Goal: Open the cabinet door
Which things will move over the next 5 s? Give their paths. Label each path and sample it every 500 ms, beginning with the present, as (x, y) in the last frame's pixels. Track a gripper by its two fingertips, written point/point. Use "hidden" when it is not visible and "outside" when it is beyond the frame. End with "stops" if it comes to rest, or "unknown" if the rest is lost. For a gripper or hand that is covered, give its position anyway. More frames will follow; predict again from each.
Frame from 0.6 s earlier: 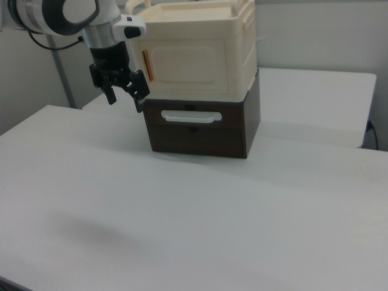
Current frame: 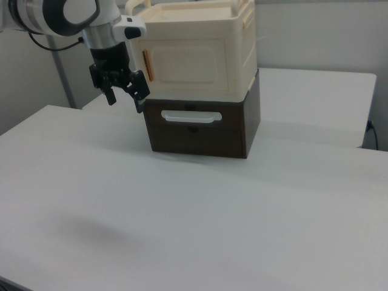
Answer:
gripper: (141, 111)/(115, 104) (142, 111)/(116, 104) (149, 110)/(118, 108) (161, 88)/(131, 89) (154, 71)/(136, 71) (154, 63)/(140, 62) (156, 61)/(143, 60) (152, 57)/(139, 57) (148, 56)/(143, 56) stops

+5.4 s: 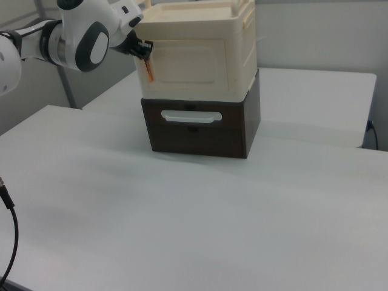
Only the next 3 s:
cream cabinet door with orange handle: (184, 65) (185, 68) (186, 71) (192, 79) (206, 83) (220, 85) (228, 87)
gripper: (147, 58)/(143, 57) (144, 64)/(140, 63) (146, 76)/(141, 75) (182, 101)/(156, 91) (215, 110)/(188, 95) (157, 87)/(128, 76) (125, 103)/(99, 95)

